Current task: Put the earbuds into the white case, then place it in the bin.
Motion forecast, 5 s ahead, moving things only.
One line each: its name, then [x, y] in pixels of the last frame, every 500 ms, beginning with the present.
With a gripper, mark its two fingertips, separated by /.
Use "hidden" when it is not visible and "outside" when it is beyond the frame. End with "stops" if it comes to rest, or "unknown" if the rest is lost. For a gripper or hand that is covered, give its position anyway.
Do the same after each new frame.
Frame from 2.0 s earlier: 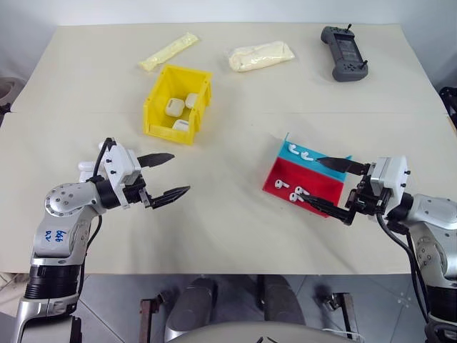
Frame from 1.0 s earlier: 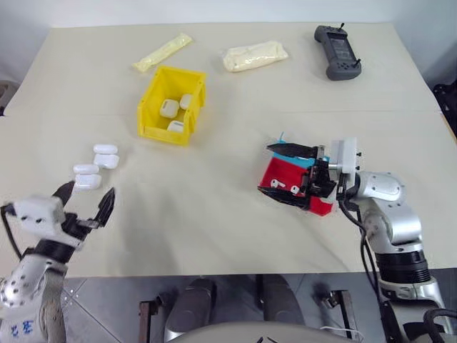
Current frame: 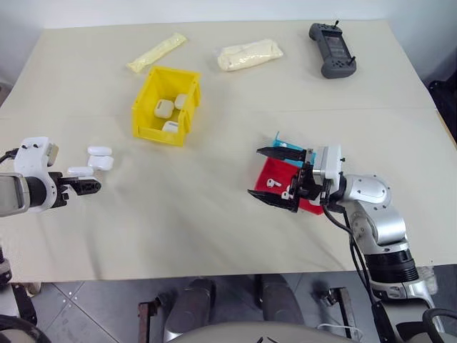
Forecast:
white earbud case: [81, 179] [82, 179] [82, 181] [172, 162] [261, 177] [257, 184] [252, 182] [253, 181] [253, 183] [253, 183] [252, 187]
white earbud: [287, 196] [287, 196] [286, 195] [292, 197] [291, 197] [293, 197] [298, 199] [296, 198] [296, 198] hidden hidden
white earbud: hidden [298, 153] [297, 153] [302, 156] [301, 155] [303, 156] [308, 157] stops
left gripper: [87, 179]/[101, 186] [90, 179]/[106, 182] [88, 182]/[100, 186] [170, 154]/[189, 176] [258, 164]/[272, 199] [255, 171]/[268, 207] [249, 170]/[264, 202] [250, 170]/[265, 202] [250, 171]/[266, 204] [250, 171]/[266, 204] [249, 174]/[264, 208]
right gripper: [256, 151]/[247, 190] [256, 152]/[244, 191] [256, 150]/[243, 189] [300, 148]/[284, 186] [378, 197]/[352, 228] [326, 174]/[308, 209] [300, 190]/[284, 216] [298, 190]/[288, 210] [298, 191]/[290, 209] [296, 197]/[291, 204] [294, 197]/[290, 204]

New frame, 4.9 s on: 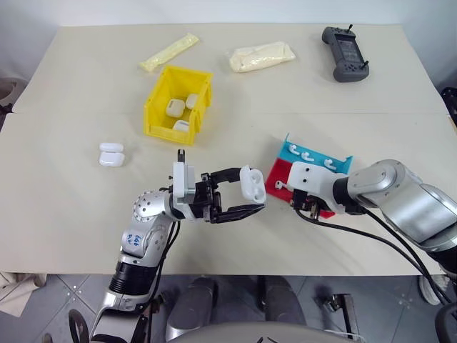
white earbud case: [253, 185] [247, 194] [246, 190] [246, 186] [246, 184] [246, 184] [247, 183] [245, 179] [236, 176] [234, 177] [238, 179]
white earbud: hidden [291, 202] [268, 182] [248, 165] [250, 167] [251, 169] [251, 172] [250, 172] [240, 169] [237, 170] [242, 172]
left gripper: [250, 172]/[266, 206] [246, 180]/[258, 215] [245, 176]/[257, 212] [245, 174]/[257, 209] [244, 172]/[257, 207] [245, 172]/[257, 206] [246, 172]/[257, 205] [244, 168]/[256, 201] [234, 165]/[248, 197] [231, 166]/[246, 196] [236, 168]/[251, 198]
right gripper: [295, 197]/[291, 204] [290, 197]/[287, 207] [267, 176]/[262, 186] [248, 157]/[241, 168] [249, 159]/[242, 169] [251, 161]/[244, 172] [258, 161]/[248, 179] [271, 153]/[255, 187] [360, 182]/[335, 210] [360, 152]/[342, 182] [339, 137]/[327, 161]

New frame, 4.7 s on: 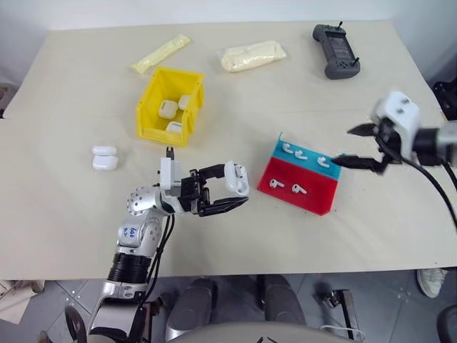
white earbud case: [236, 179] [240, 179] [243, 178] [243, 177] [243, 175] [243, 175] [243, 175] [243, 174] [244, 175] [246, 175] [249, 166]
white earbud: [241, 172] [244, 171] [246, 170] [246, 169] [245, 167] [246, 167] [246, 167] [246, 166] [247, 167] [248, 167] [251, 158]
white earbud: [300, 155] [300, 154] [301, 154] [301, 154] [300, 154] [298, 153] [296, 153] [296, 153] [299, 148] [305, 133] [271, 144]
left gripper: [234, 168]/[248, 198] [237, 168]/[252, 198] [241, 167]/[256, 198] [240, 166]/[255, 197] [240, 164]/[255, 195] [241, 164]/[256, 195] [241, 164]/[256, 195] [241, 164]/[256, 194] [242, 164]/[256, 194] [243, 164]/[258, 195] [246, 156]/[261, 186]
right gripper: [347, 132]/[331, 160] [334, 141]/[325, 162] [321, 149]/[318, 163] [320, 150]/[318, 160] [317, 151]/[316, 158] [304, 148]/[302, 160] [294, 147]/[292, 160] [291, 149]/[289, 157] [296, 144]/[293, 152] [304, 127]/[301, 135] [271, 135]/[268, 144]

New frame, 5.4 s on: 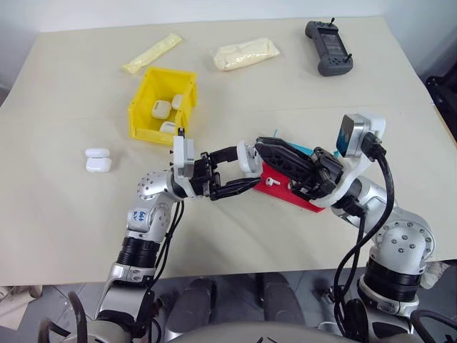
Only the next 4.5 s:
white earbud case: [249, 159] [248, 155] [248, 153] [245, 153] [236, 171] [240, 175] [211, 164] [156, 101] [161, 102] [175, 112]
white earbud: [251, 152] [251, 146] [252, 144] [250, 146] [238, 165] hidden hidden hidden hidden hidden
white earbud: [254, 152] [252, 158] [253, 158] [252, 160] [239, 176] hidden hidden hidden hidden hidden
left gripper: [247, 151]/[261, 179] [246, 147]/[261, 176] [246, 146]/[261, 173] [242, 146]/[256, 173] [235, 160]/[242, 188] [238, 162]/[246, 190] [206, 154]/[220, 178] [148, 99]/[170, 109] [151, 80]/[179, 92] [146, 128]/[164, 157]
right gripper: [257, 139]/[254, 146] [253, 143]/[251, 150] [256, 146]/[253, 152] [264, 153]/[258, 169] [268, 170]/[266, 176] [249, 164]/[246, 172] [298, 157]/[288, 182] [323, 144]/[306, 182] [326, 144]/[306, 179] [320, 153]/[301, 189]

